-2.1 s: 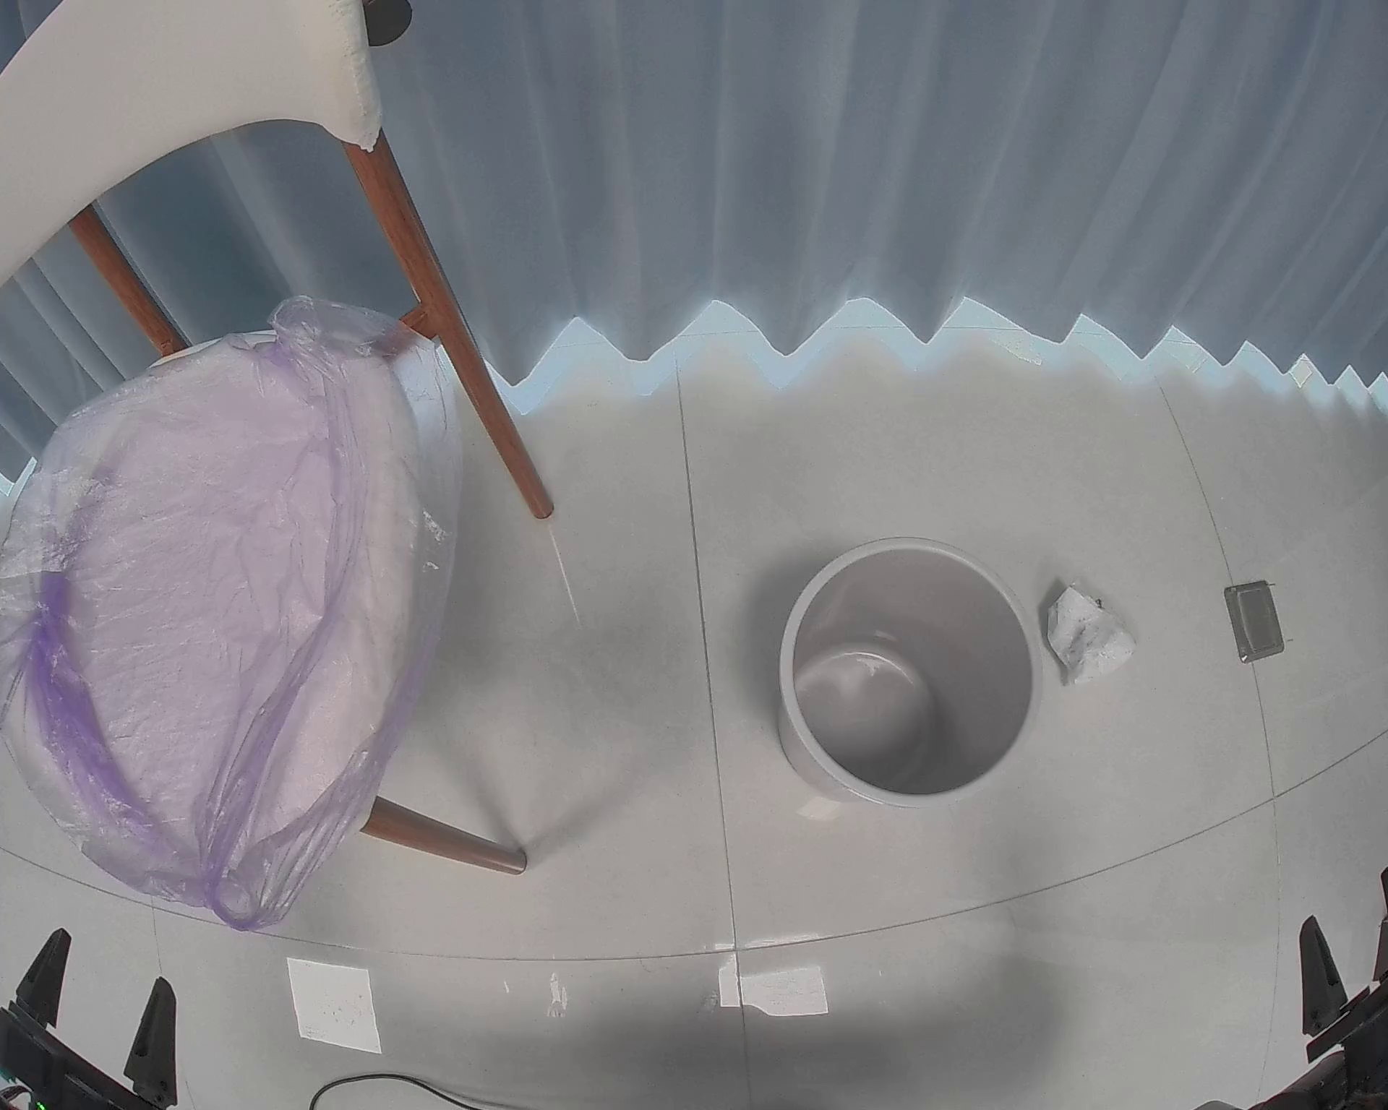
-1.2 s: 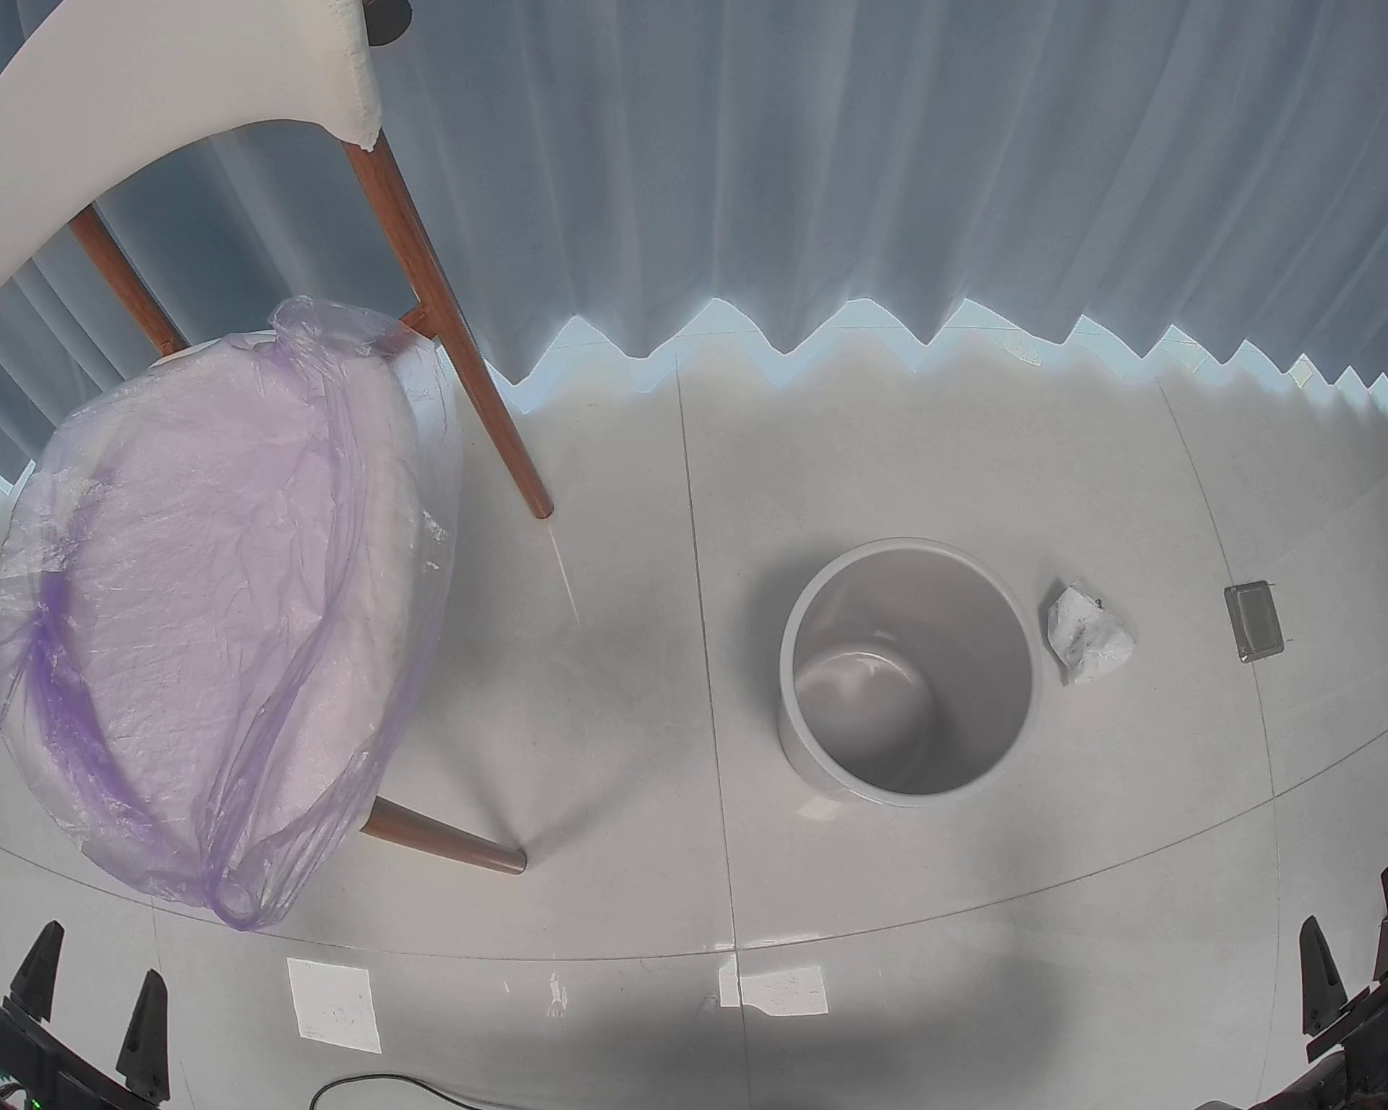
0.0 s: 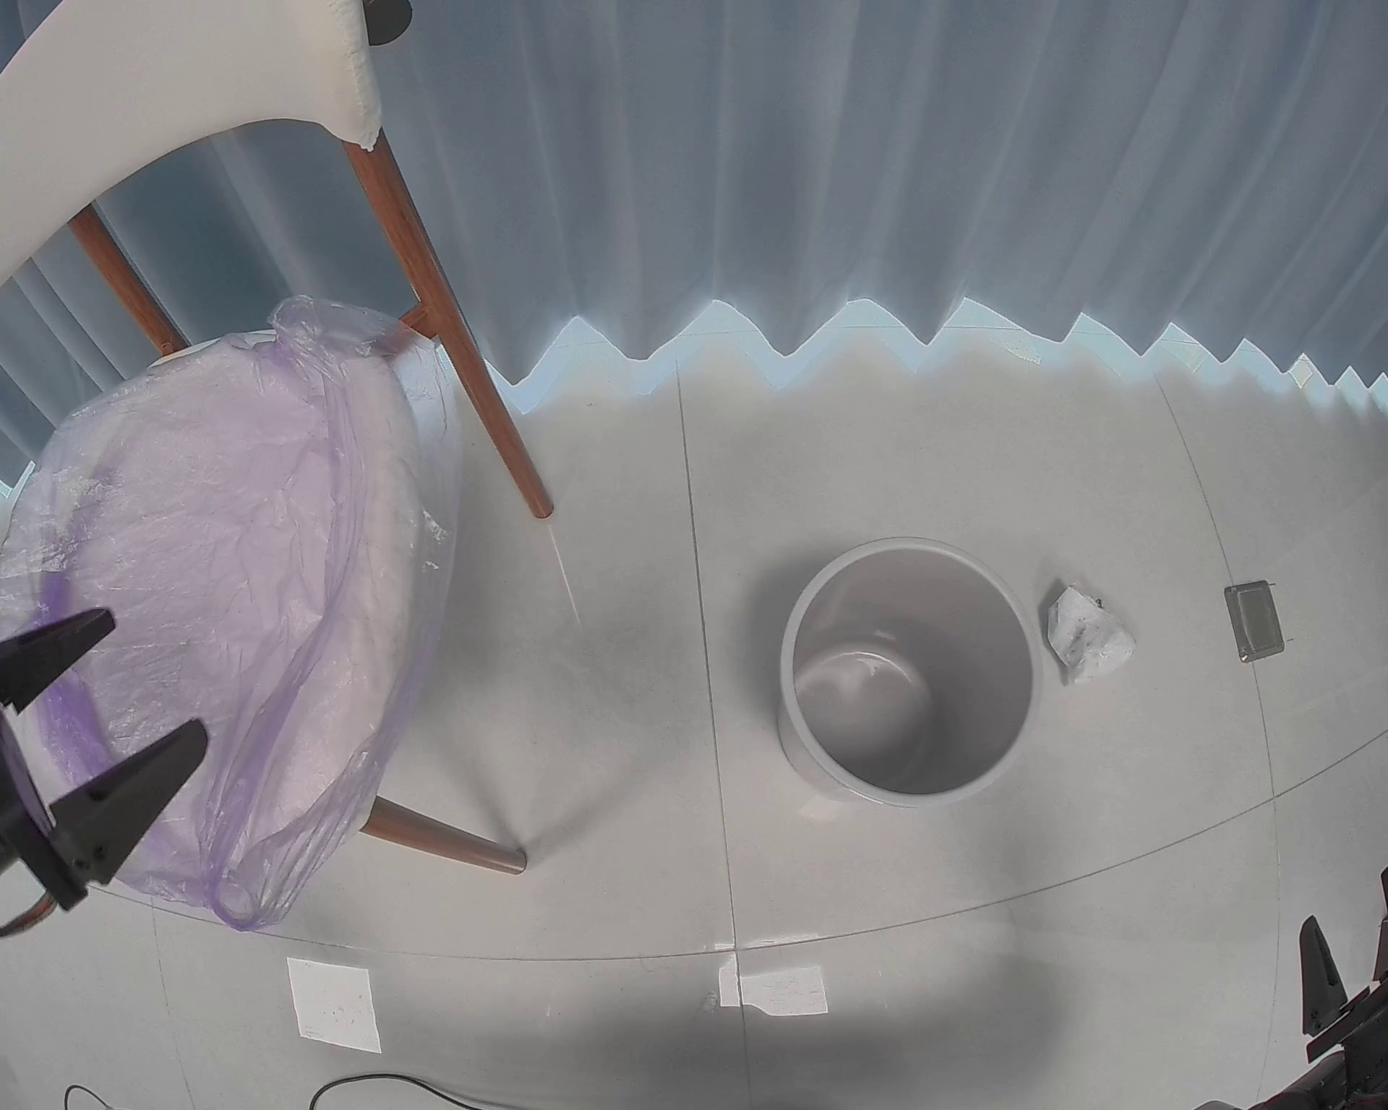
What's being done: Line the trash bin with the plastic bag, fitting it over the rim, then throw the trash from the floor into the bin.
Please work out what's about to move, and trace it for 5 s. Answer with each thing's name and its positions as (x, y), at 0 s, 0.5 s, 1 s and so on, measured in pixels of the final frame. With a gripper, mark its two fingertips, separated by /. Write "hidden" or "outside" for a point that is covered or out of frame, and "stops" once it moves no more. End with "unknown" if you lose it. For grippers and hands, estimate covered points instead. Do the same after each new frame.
purple plastic bag: (230, 611) (230, 611) (230, 611) (230, 611) (230, 611) (230, 611) (233, 612) (255, 617) (284, 622) stops
robot's left gripper: (115, 612)/(200, 726) (235, 501)/(361, 582) (265, 488)/(373, 618) (294, 525)/(423, 634) (276, 534)/(416, 619) (261, 544)/(400, 621) (320, 572)/(338, 582) (444, 593)/(451, 597) (470, 627)/(478, 631) (420, 577)/(509, 630) (427, 593)/(584, 707)

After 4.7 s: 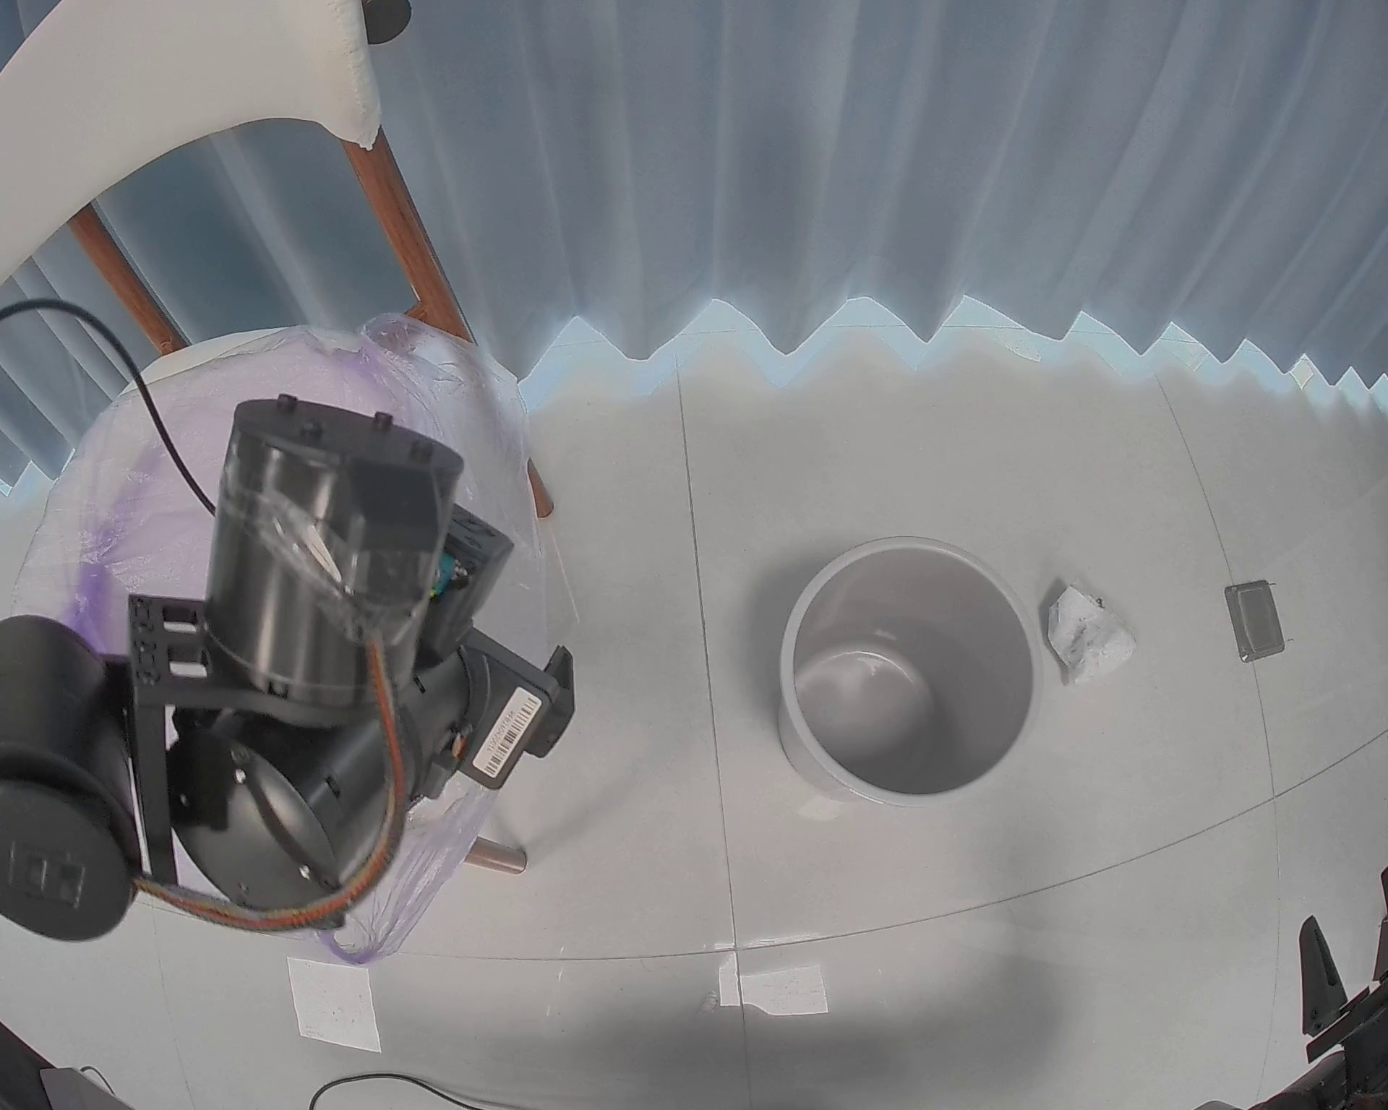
purple plastic bag: (284, 622) (284, 622) (284, 622) (288, 618) (308, 613) (332, 614) (342, 605) (330, 575) (331, 570) (356, 560) (414, 537)
robot's left gripper: (401, 557)/(557, 658) (433, 626)/(575, 737) (437, 674)/(546, 779) (405, 636)/(514, 734) (492, 641)/(507, 653) (589, 598)/(597, 603) (570, 550)/(578, 552) (428, 402)/(432, 401) (413, 414)/(416, 413) (459, 328)/(462, 325) (536, 206)/(538, 200)

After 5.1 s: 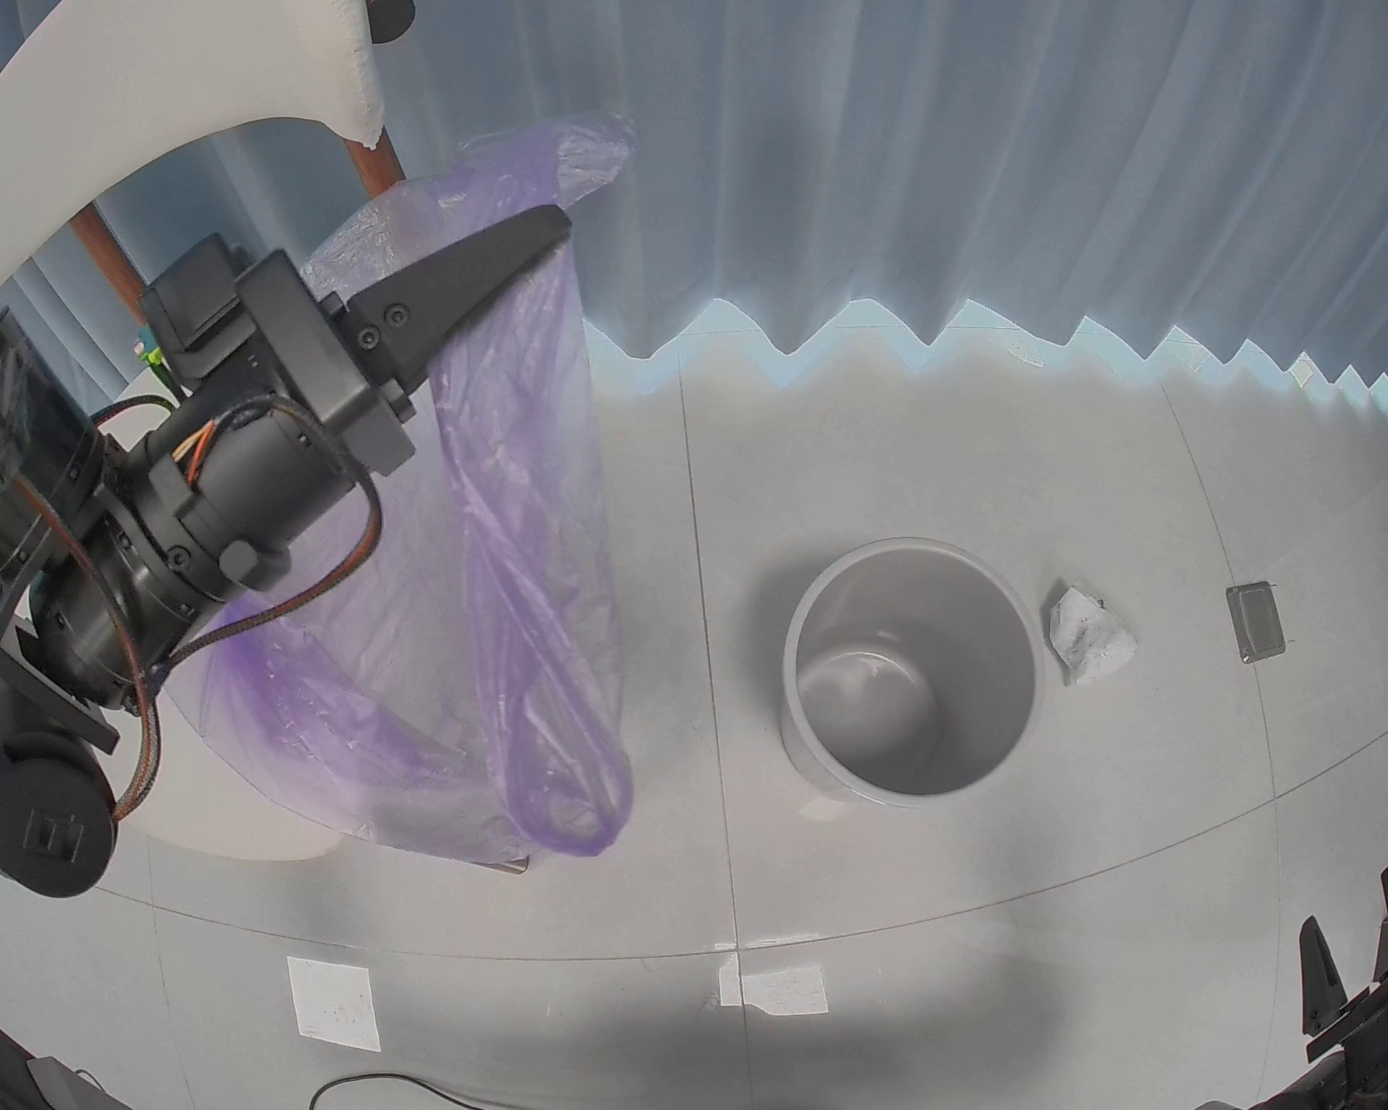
purple plastic bag: (429, 533) (427, 540) (520, 549) (614, 557) (639, 571) (643, 595) (628, 611) (625, 612) (626, 633) (612, 682) (611, 706)
robot's left gripper: (553, 224)/(555, 218) (574, 247)/(576, 241) (588, 186)/(589, 179) (595, 281)/(596, 276) (579, 379)/(581, 376) (576, 461)/(578, 458) (570, 559)/(573, 557) (578, 529)/(582, 528) (585, 546)/(588, 545) (564, 598)/(567, 597) (551, 649)/(554, 649)
robot's right gripper: (1311, 924)/(1384, 879) (1311, 924)/(1384, 879) (1311, 924)/(1384, 879) (1311, 924)/(1384, 879) (1311, 924)/(1384, 879) (1311, 924)/(1384, 879) (1311, 924)/(1384, 879) (1311, 924)/(1384, 879) (1311, 924)/(1384, 879) (1311, 924)/(1384, 879) outside

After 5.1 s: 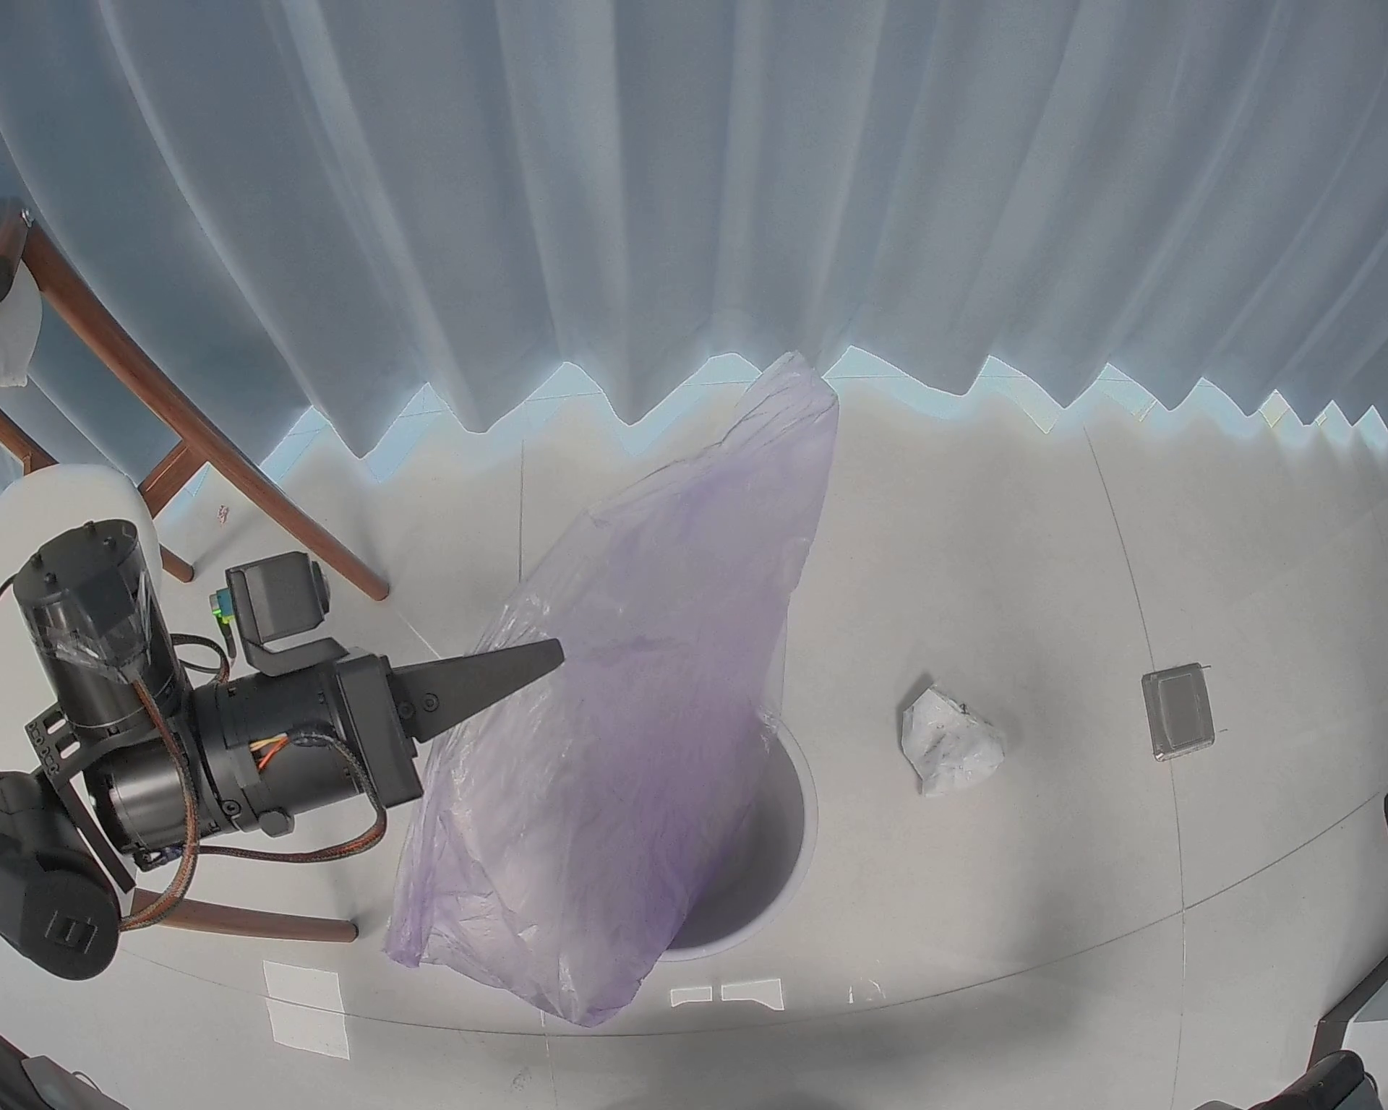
purple plastic bag: (612, 709) (609, 711) (617, 734) (620, 744) (620, 744) (615, 742) (652, 755) (677, 759) (674, 767) (635, 784) (644, 743)
robot's left gripper: (550, 653)/(554, 653) (547, 665)/(551, 666) (564, 704)/(568, 706) (576, 730)/(579, 733) (573, 728)/(577, 731) (564, 729)/(568, 732) (589, 805)/(592, 809) (605, 855)/(608, 859) (595, 835)/(599, 839) (587, 755)/(591, 758) (593, 709)/(597, 711)
robot's right gripper: outside (1216, 702)/(1274, 706) (1010, 628)/(1083, 640) (922, 537)/(925, 539) (808, 560)/(812, 561) (721, 721)/(725, 721) (864, 594)/(867, 594) (815, 548)/(818, 548) (734, 652)/(737, 649) (608, 753)/(612, 750) (757, 644)/(761, 644)

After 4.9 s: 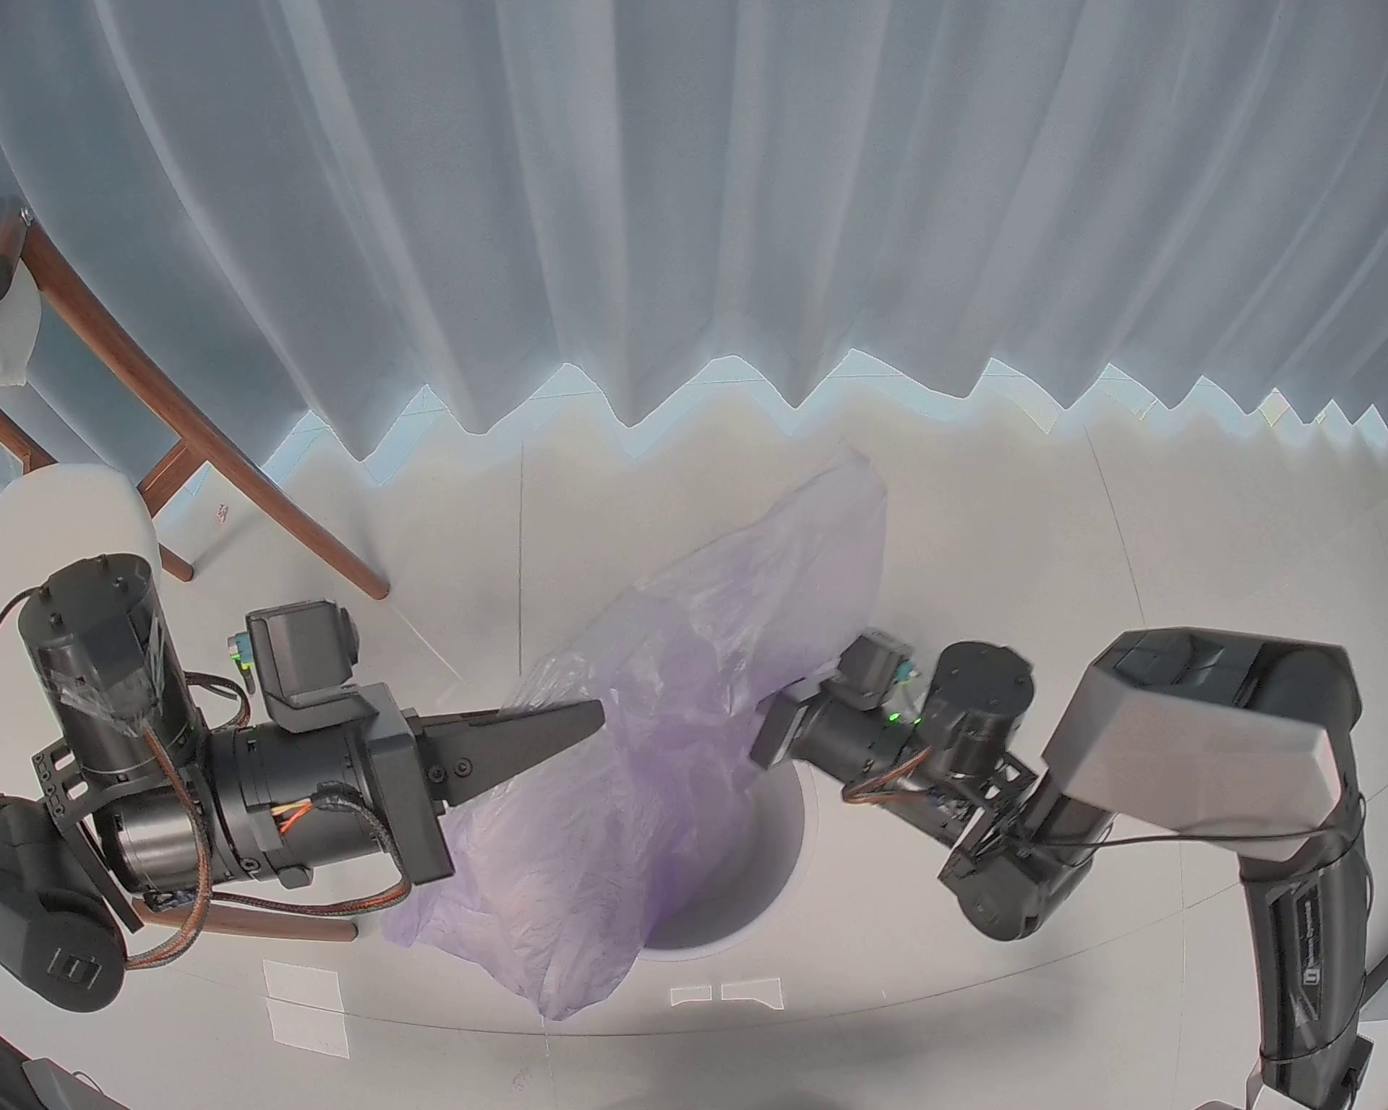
purple plastic bag: (642, 746) (651, 730) (648, 714) (645, 702) (645, 700) (655, 699) (672, 705) (670, 722) (661, 748) (668, 774) (675, 774)
robot's left gripper: (592, 712)/(596, 714) (582, 671)/(587, 672) (571, 643)/(575, 642) (573, 628)/(577, 627) (574, 631)/(578, 631) (552, 673)/(556, 673) (518, 771)/(523, 771) (513, 770)/(518, 771) (512, 767)/(517, 766) (530, 787)/(535, 787) (532, 784)/(537, 784)
robot's right gripper: (718, 655)/(722, 653) (825, 762)/(830, 762) (687, 931)/(692, 929) (561, 1014)/(566, 1011) (486, 1027)/(491, 1024) (557, 866)/(562, 864) (578, 788)/(583, 788) (563, 874)/(569, 873) (685, 970)/(691, 969) (878, 708)/(883, 709) (710, 718)/(715, 718)

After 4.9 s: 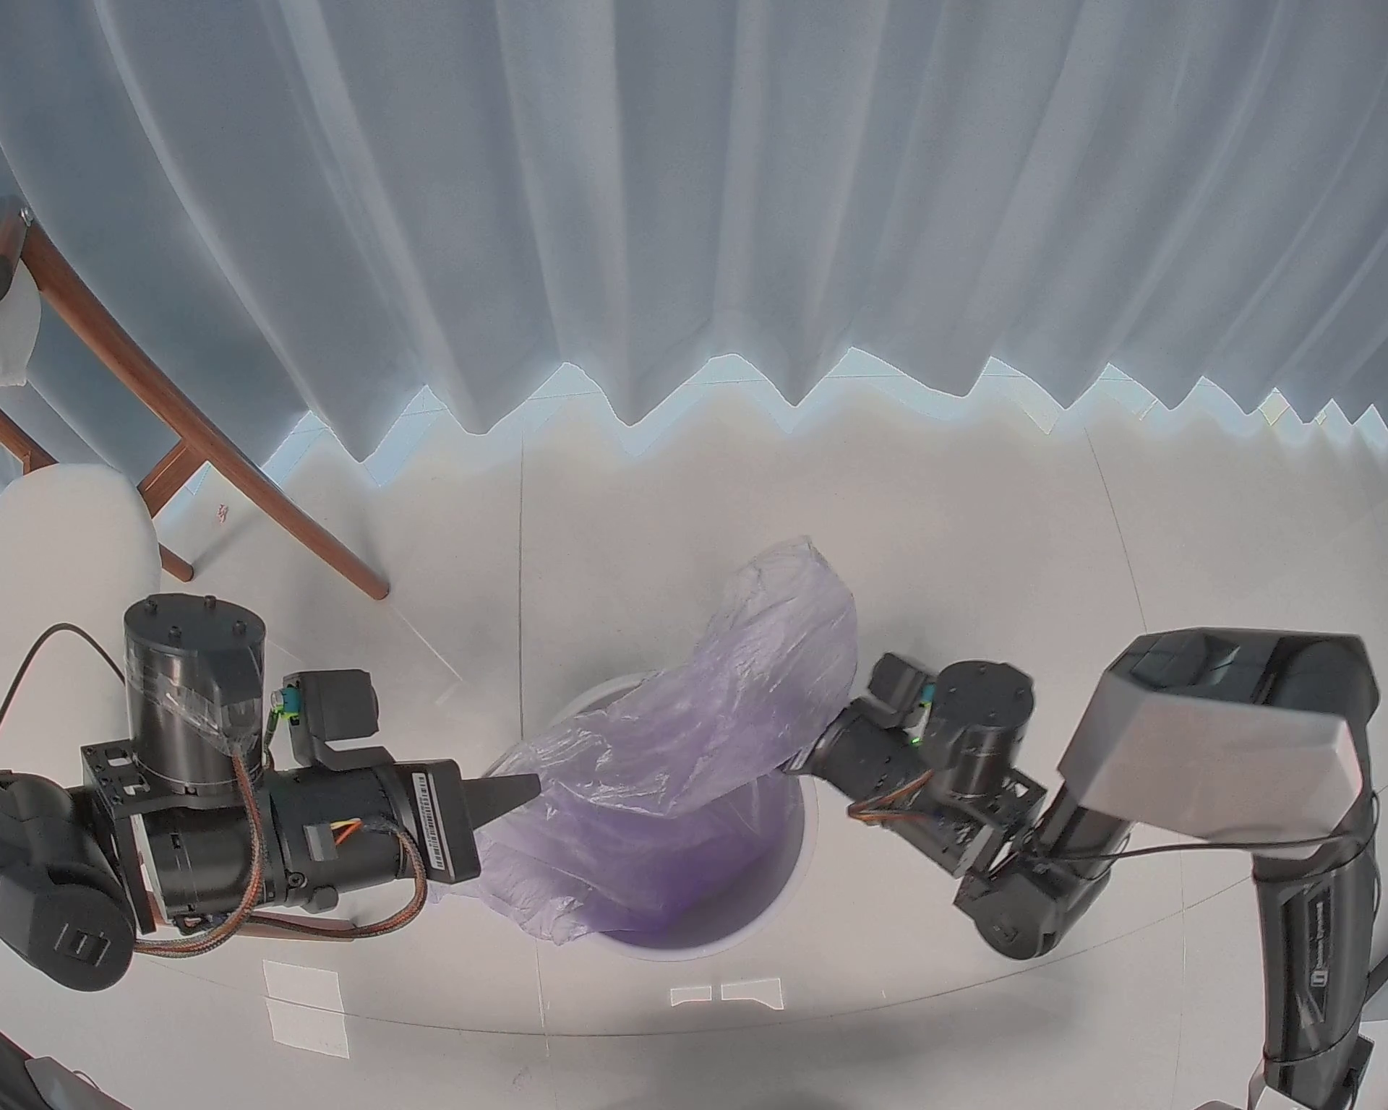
purple plastic bag: (674, 772) (676, 785) (678, 791) (682, 786) (692, 786) (697, 790) (694, 794) (694, 793) (694, 799) (699, 793) (720, 772)
robot's left gripper: (532, 785)/(537, 785) (531, 777)/(536, 777) (531, 779)/(536, 779) (553, 787)/(559, 787) (572, 791)/(577, 793) (588, 819)/(594, 821) (587, 818)/(593, 820) (584, 797)/(590, 799) (588, 804)/(594, 807) (605, 839)/(611, 842) (681, 798)/(687, 799)
robot's right gripper: (751, 685)/(756, 685) (666, 807)/(671, 806) (808, 749)/(812, 749) (901, 753)/(905, 754) (822, 717)/(928, 749) (786, 626)/(903, 679) (783, 685)/(900, 727) (780, 740)/(896, 780) (814, 790)/(820, 792) (797, 762)/(803, 764) (804, 675)/(809, 676)

